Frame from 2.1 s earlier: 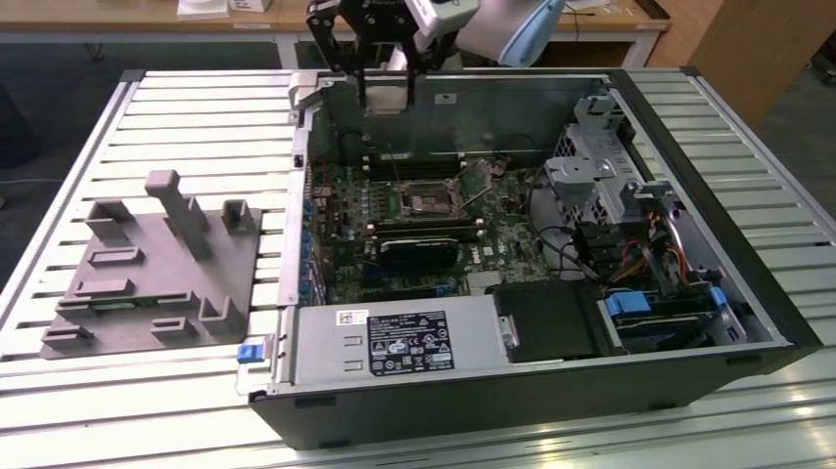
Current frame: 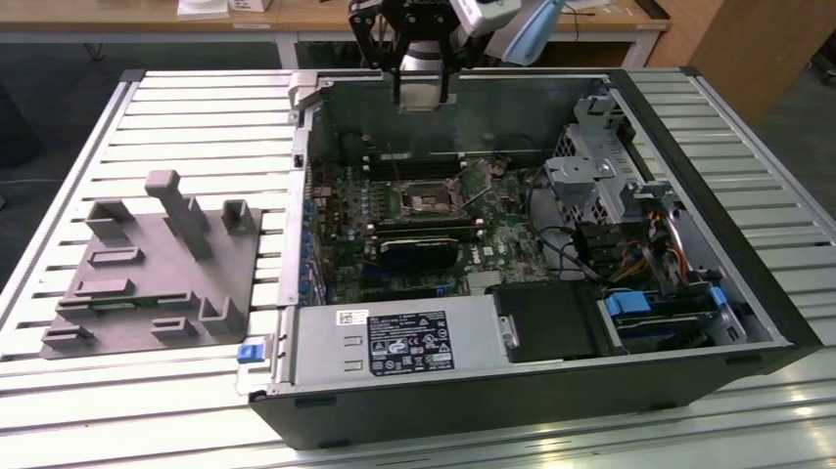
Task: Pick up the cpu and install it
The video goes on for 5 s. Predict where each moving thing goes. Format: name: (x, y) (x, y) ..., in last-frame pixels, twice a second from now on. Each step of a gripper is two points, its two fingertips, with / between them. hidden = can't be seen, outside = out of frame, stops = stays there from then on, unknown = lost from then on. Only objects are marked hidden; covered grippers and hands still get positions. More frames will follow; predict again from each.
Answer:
gripper: (437, 125)/(399, 128) (438, 125)/(400, 127) (439, 127)/(401, 127) (440, 129)/(402, 127) (441, 131)/(403, 127) (441, 133)/(404, 127) (442, 135)/(406, 127) (442, 137)/(407, 127) (442, 140)/(409, 127) stops

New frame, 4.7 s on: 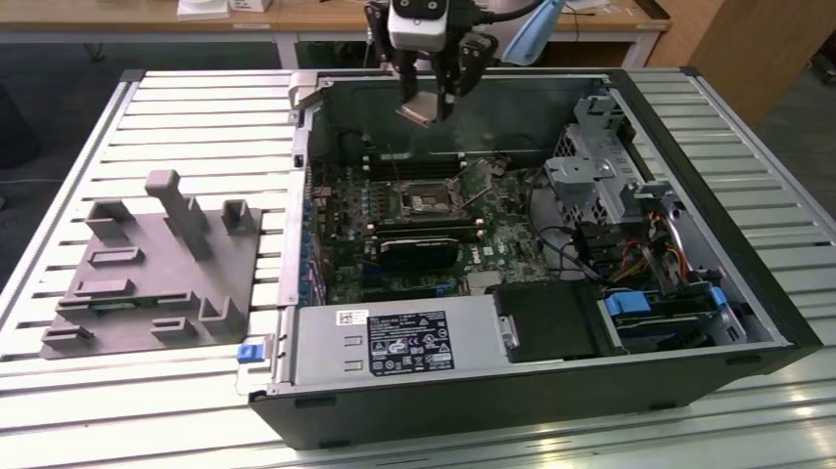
silver square CPU: (425, 109) (425, 110) (426, 112) (426, 113) (426, 116) (427, 118) (427, 120) stops
gripper: (442, 143)/(411, 128) (442, 145)/(413, 129) (441, 148)/(414, 129) (440, 150)/(416, 131) (440, 153)/(418, 132) (438, 158)/(421, 135) (436, 160)/(423, 136) stops

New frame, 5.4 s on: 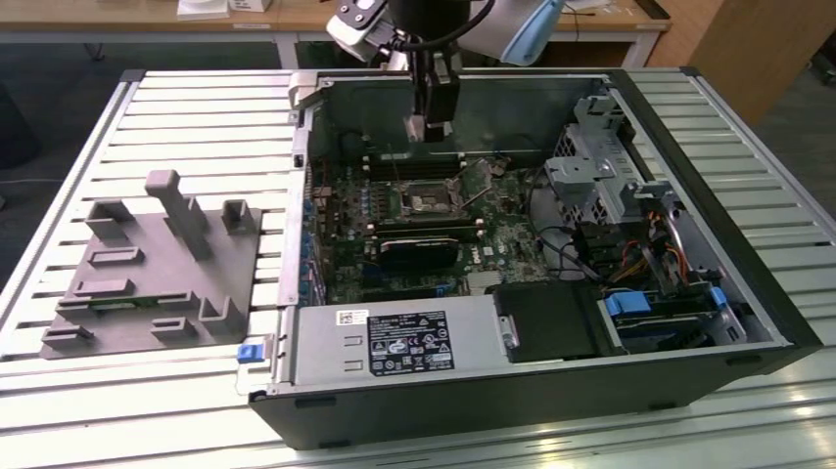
silver square CPU: (428, 128) (428, 131) (428, 133) (428, 134) (429, 134) (429, 135) (430, 136) (430, 138) (430, 140) stops
gripper: (434, 167)/(425, 142) (434, 170)/(425, 145) (435, 171)/(426, 147) (435, 172)/(426, 147) (435, 172)/(427, 148) (435, 173)/(427, 149) (435, 174)/(427, 150) (435, 175)/(427, 151) (435, 177)/(427, 153) stops

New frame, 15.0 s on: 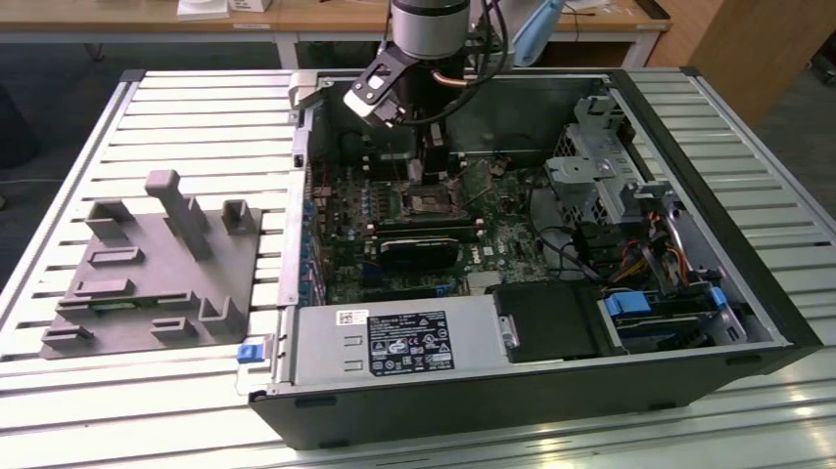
silver square CPU: (428, 171) (428, 172) (428, 173) (429, 174) (430, 176) (430, 178) (431, 180) (432, 182) (432, 184) stops
gripper: (433, 204)/(427, 180) (433, 204)/(426, 181) (432, 205)/(426, 182) (432, 207)/(426, 184) (433, 209)/(427, 186) (435, 210)/(429, 187) (435, 212)/(429, 189) (435, 214)/(429, 191) (435, 218)/(429, 195) stops

